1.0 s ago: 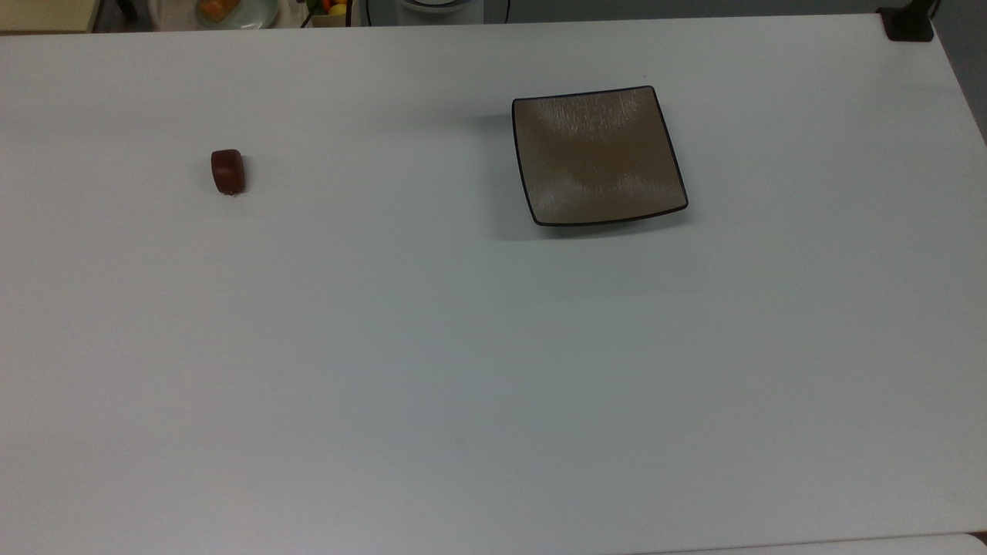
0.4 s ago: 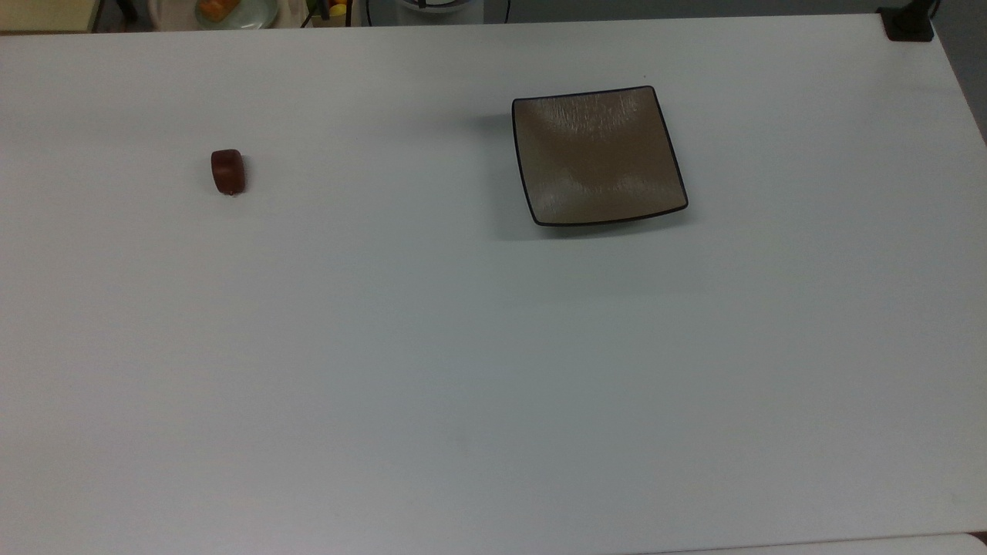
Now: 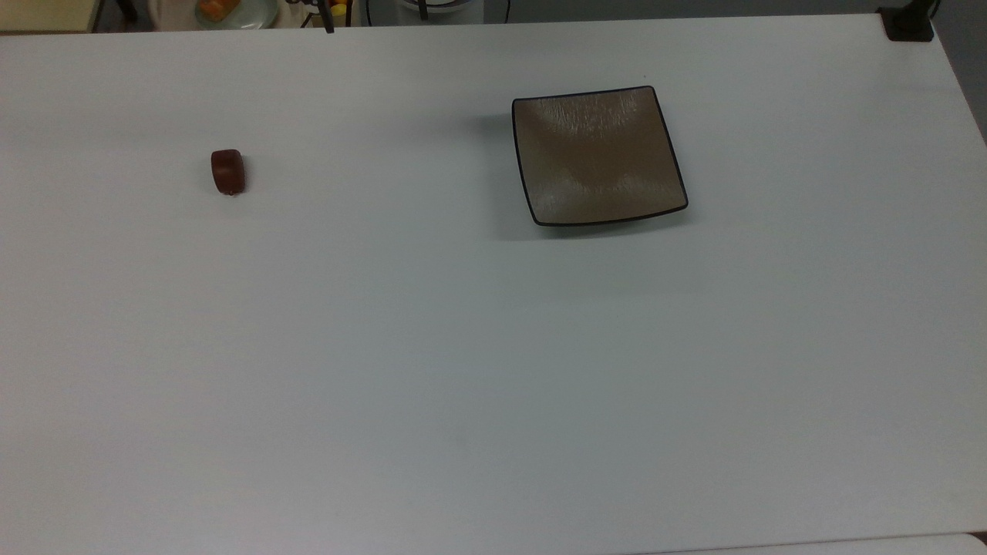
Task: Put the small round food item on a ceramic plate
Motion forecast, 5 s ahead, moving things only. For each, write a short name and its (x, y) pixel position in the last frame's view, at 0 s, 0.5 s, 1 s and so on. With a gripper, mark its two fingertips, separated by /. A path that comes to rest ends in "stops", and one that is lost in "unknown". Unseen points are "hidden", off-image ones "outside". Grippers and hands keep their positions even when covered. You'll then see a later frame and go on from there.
small reddish-brown food item: (228, 171) (228, 171) (228, 171) (228, 171) (228, 171) (228, 171) (228, 171) (228, 169) (224, 147) (228, 87) (280, 33)
gripper: (334, 27)/(419, 15) (305, 46)/(389, 34) (229, 86)/(311, 76) (213, 122)/(290, 115) (202, 164)/(273, 161) (196, 182)/(263, 179) (201, 186)/(262, 183) (219, 188)/(245, 186) (221, 164)/(234, 163) (222, 102)/(237, 100) (274, 45)/(291, 41)

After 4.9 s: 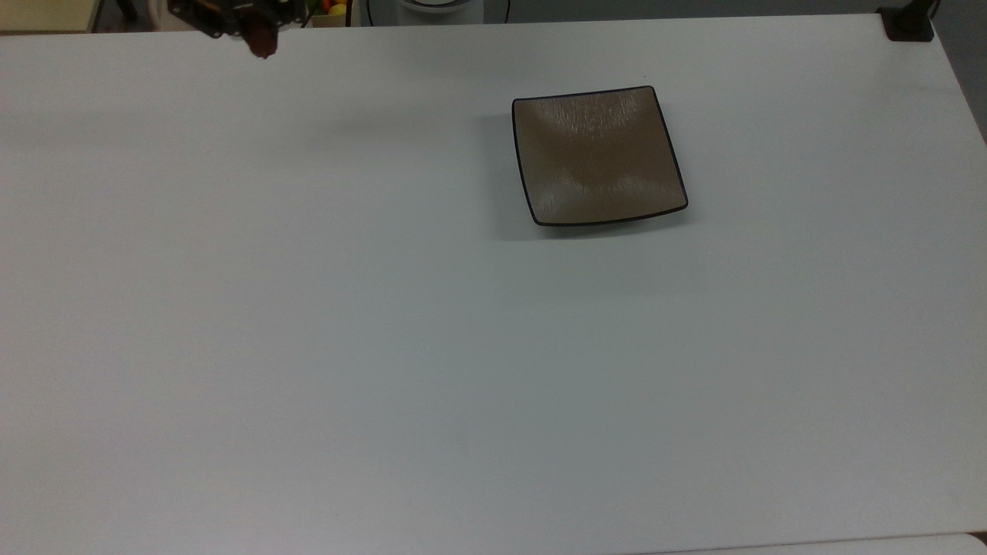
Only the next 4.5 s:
small reddish-brown food item: (258, 32) (369, 34) (486, 44) (572, 84) (602, 127) (607, 157) (596, 167) stops
gripper: (258, 52)/(275, 48) (351, 50)/(369, 46) (475, 54)/(493, 51) (563, 97)/(580, 96) (601, 140)/(617, 139) (596, 171)/(613, 170) (586, 175)/(611, 174) (568, 171)/(632, 168) (508, 68)/(588, 71) outside

